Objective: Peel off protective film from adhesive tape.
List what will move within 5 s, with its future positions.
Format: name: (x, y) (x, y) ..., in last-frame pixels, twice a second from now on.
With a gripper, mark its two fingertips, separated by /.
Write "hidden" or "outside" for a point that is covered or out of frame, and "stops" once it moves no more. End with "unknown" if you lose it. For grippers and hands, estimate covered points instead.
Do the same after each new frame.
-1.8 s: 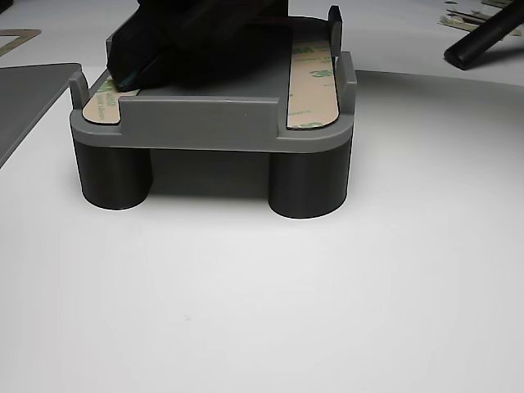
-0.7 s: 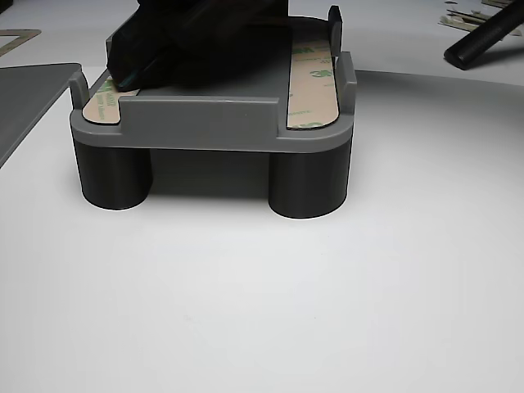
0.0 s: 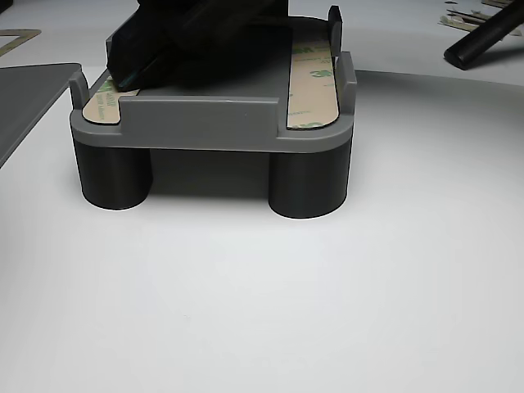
left gripper: outside outside (32, 127)/(38, 123) (45, 126)/(51, 122) (66, 125)/(72, 121) (82, 125)/(88, 121) (80, 133)/(86, 129) (80, 139)/(86, 135) (81, 143)/(87, 139) stops

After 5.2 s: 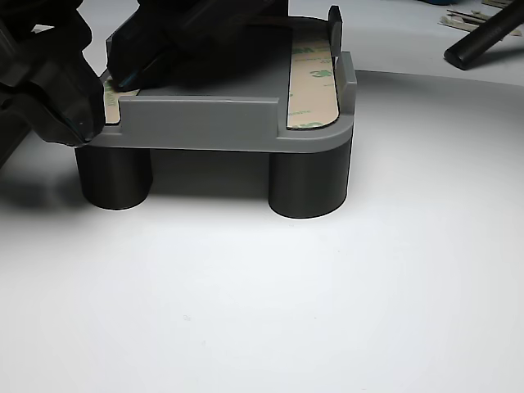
left gripper: (83, 145)/(88, 141) (83, 145)/(89, 140) (83, 144)/(89, 140) (84, 144)/(89, 140) (84, 145)/(90, 141) (85, 143)/(90, 139) (85, 141)/(91, 137) (85, 138)/(91, 134) (86, 136)/(92, 132) stops

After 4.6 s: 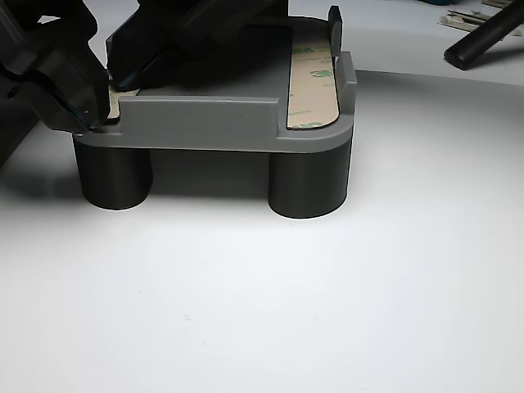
left gripper: (87, 133)/(93, 129) (85, 133)/(91, 129) (83, 134)/(89, 130) (82, 135)/(88, 131) (79, 132)/(84, 128) (81, 129)/(86, 125) (82, 126)/(88, 122) (84, 124)/(90, 120) (87, 118)/(93, 114) (91, 113)/(96, 109) (93, 112)/(99, 108)

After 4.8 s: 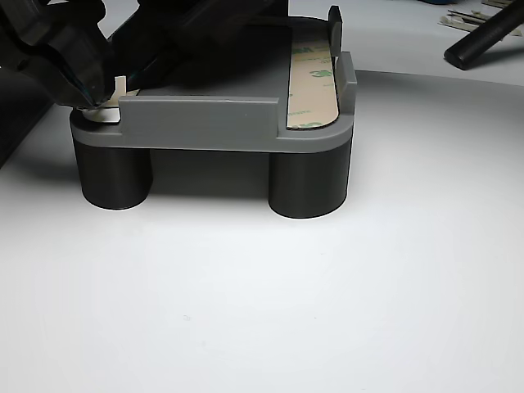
left gripper: (93, 110)/(98, 106) (94, 114)/(100, 110) (95, 119)/(101, 115) (95, 123)/(101, 119) (90, 124)/(96, 120) (82, 126)/(88, 121) outside outside outside outside outside

